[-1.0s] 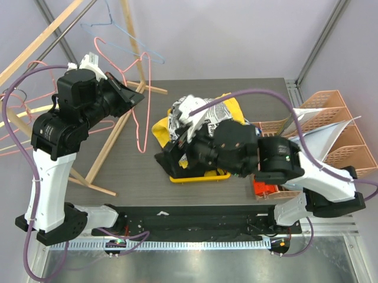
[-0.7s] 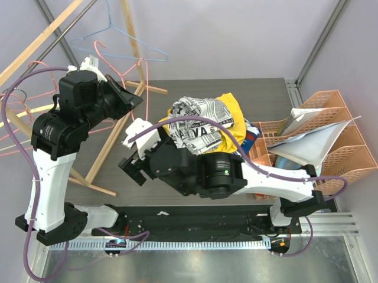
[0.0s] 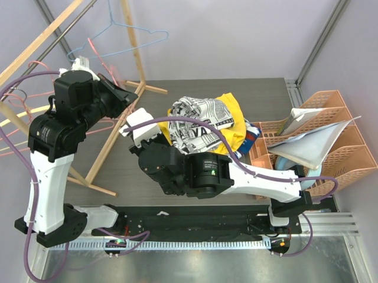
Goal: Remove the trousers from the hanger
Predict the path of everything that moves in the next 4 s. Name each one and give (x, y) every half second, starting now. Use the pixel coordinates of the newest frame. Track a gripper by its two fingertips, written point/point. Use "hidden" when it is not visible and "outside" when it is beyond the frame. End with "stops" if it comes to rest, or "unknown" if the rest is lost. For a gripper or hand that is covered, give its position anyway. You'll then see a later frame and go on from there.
pink wire hanger: (116, 87) (117, 101) (136, 83) (118, 74) (98, 64) (90, 58) (87, 62) (84, 72) (89, 73)
blue wire hanger: (116, 37) (105, 37) (110, 38) (112, 39) (114, 41) (111, 40) (120, 44) (112, 47) (116, 45)
robot's left gripper: (136, 97)/(136, 97) (134, 108)/(144, 100) (129, 128)/(136, 126) (120, 154)/(124, 154) (117, 156)/(122, 154) (119, 154)/(124, 152) (123, 152)/(129, 149) (124, 152)/(130, 149) (126, 151)/(134, 148)
robot's right gripper: (144, 133)/(144, 133) (152, 137)/(153, 137) (184, 111)/(184, 111) (160, 103)/(160, 103) (143, 86)/(143, 86) (138, 86)/(139, 86) (135, 90)/(135, 90) (130, 97)/(130, 97) (131, 106)/(136, 103)

